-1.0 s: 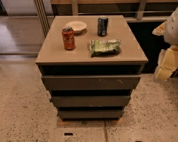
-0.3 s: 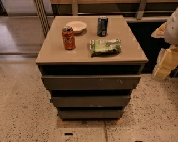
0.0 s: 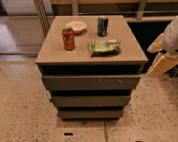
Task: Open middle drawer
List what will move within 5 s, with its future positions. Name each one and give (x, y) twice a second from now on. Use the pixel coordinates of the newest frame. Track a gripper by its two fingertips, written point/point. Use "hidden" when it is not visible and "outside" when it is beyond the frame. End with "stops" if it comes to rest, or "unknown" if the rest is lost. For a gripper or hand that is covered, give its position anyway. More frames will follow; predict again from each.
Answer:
robot gripper: (148, 50)/(147, 75) (138, 77)/(137, 83) (131, 88)/(131, 91) (129, 93)/(129, 96) (122, 103)/(122, 105) (116, 109)/(117, 111) (115, 113)/(116, 115) (112, 113)/(112, 115) (108, 111)/(109, 115) (108, 99)/(110, 122) (107, 95)/(109, 123)

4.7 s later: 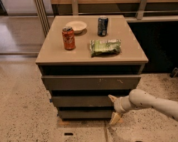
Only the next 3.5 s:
gray drawer: (91, 99) (91, 99) (91, 99) (91, 100) (91, 100) (91, 101) (91, 103) (91, 106)
robot gripper: (108, 96)/(110, 124) (106, 94)/(108, 123) (104, 94)/(106, 122) (103, 94)/(105, 122) (101, 95)/(104, 122) (100, 97)/(104, 125) (99, 100)/(104, 128) (98, 105)/(105, 134)

